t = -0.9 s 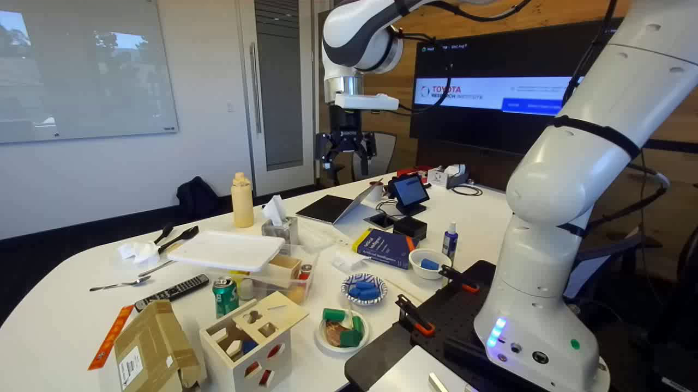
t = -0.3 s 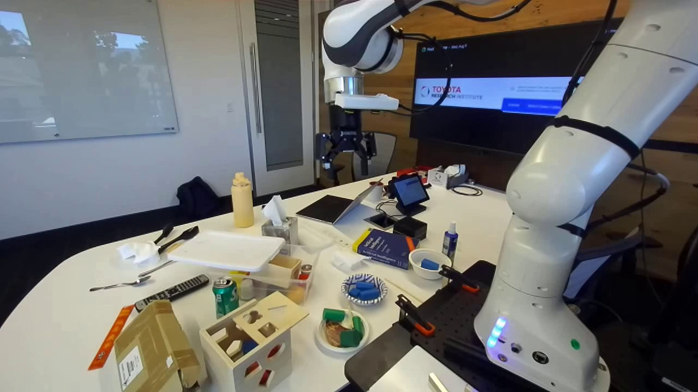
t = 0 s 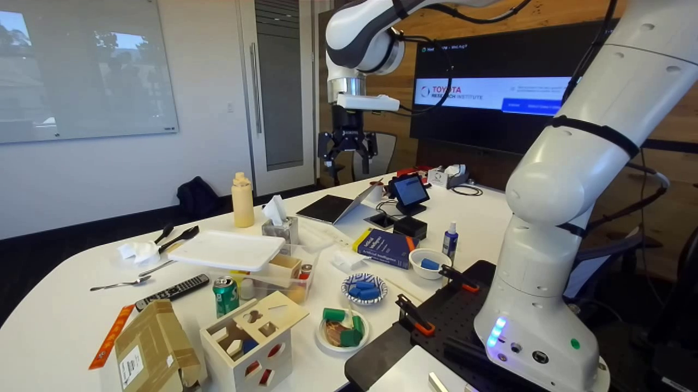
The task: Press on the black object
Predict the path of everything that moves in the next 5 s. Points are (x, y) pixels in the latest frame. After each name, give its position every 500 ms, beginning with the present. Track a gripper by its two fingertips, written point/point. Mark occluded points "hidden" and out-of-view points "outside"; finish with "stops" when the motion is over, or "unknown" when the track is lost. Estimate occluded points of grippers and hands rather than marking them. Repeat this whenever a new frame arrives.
gripper: (363, 175)/(332, 177) (378, 160)/(352, 160) (389, 165)/(367, 164) (402, 185)/(384, 183) (407, 203)/(402, 202) (409, 217)/(409, 217) (408, 220)/(408, 220) (407, 224)/(407, 224) (409, 227)/(408, 227) (408, 226)/(408, 226) (401, 214)/(401, 214)

